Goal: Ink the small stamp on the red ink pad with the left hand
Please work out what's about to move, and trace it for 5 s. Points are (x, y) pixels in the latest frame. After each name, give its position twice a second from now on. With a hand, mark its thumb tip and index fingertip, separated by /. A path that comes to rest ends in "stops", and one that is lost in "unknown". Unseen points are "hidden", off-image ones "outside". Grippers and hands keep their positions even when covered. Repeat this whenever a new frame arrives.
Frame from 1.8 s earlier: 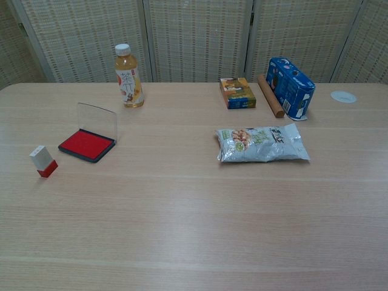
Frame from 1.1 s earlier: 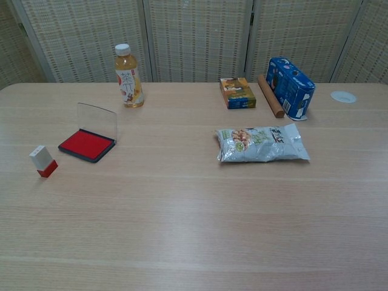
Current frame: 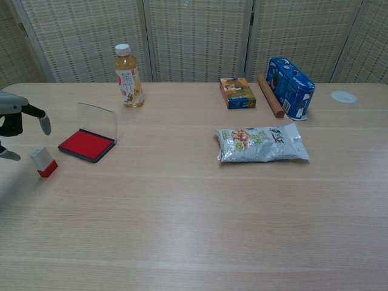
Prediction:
small white and red stamp: (44, 161) (44, 161) (43, 162) (43, 163) (42, 164) (44, 154) (69, 135) (82, 125) (87, 129) (90, 136) (92, 137)
left robot hand: (19, 158)/(48, 133) (24, 162)/(47, 142) (30, 163)/(47, 149) (33, 164)/(47, 151) (33, 165)/(46, 152) (33, 156)/(46, 142) (59, 137)/(71, 124) (74, 125)/(85, 114) (80, 129)/(89, 118) (84, 136)/(94, 126) (86, 138)/(97, 128)

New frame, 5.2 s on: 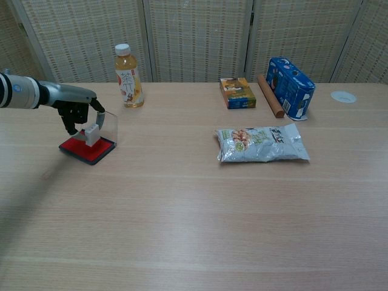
small white and red stamp: (92, 138) (84, 134) (53, 135) (48, 144) (53, 151) (55, 156) (55, 158) stops
left robot hand: (87, 139)/(98, 129) (77, 136)/(89, 126) (45, 138)/(58, 125) (41, 147)/(53, 133) (46, 154)/(57, 141) (48, 158)/(59, 146) (47, 161)/(60, 148) (39, 169)/(59, 149) (25, 154)/(59, 118) outside outside

